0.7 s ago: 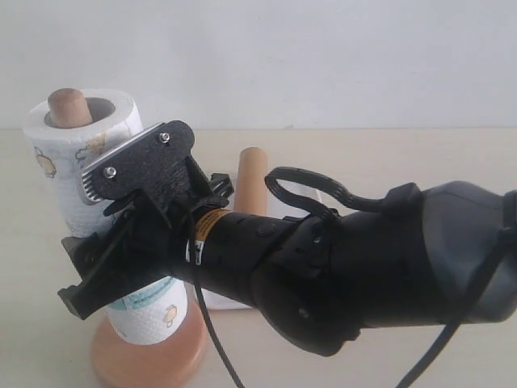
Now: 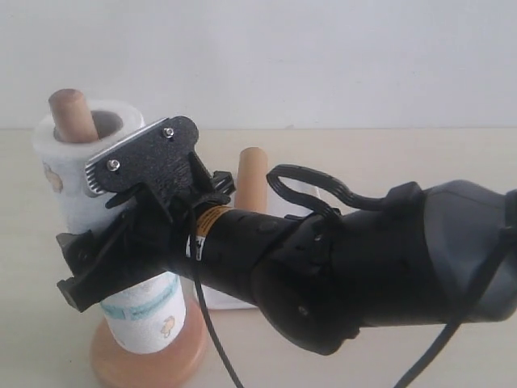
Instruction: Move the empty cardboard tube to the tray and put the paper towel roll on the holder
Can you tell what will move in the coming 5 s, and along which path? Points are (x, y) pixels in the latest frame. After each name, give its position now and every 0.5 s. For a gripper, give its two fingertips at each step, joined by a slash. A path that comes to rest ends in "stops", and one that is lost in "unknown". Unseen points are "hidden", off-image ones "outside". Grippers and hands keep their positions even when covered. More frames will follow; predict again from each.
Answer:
white printed paper towel roll: (112, 225) (112, 237) (111, 247) stops
robot's right gripper: (64, 243)/(142, 192) (54, 233)/(144, 176) (31, 158)/(141, 103) (20, 83)/(154, 42) (89, 95)/(147, 76) (166, 135)/(167, 135) (196, 207)/(197, 207) (238, 274)/(238, 274) (390, 217)/(390, 216) outside outside

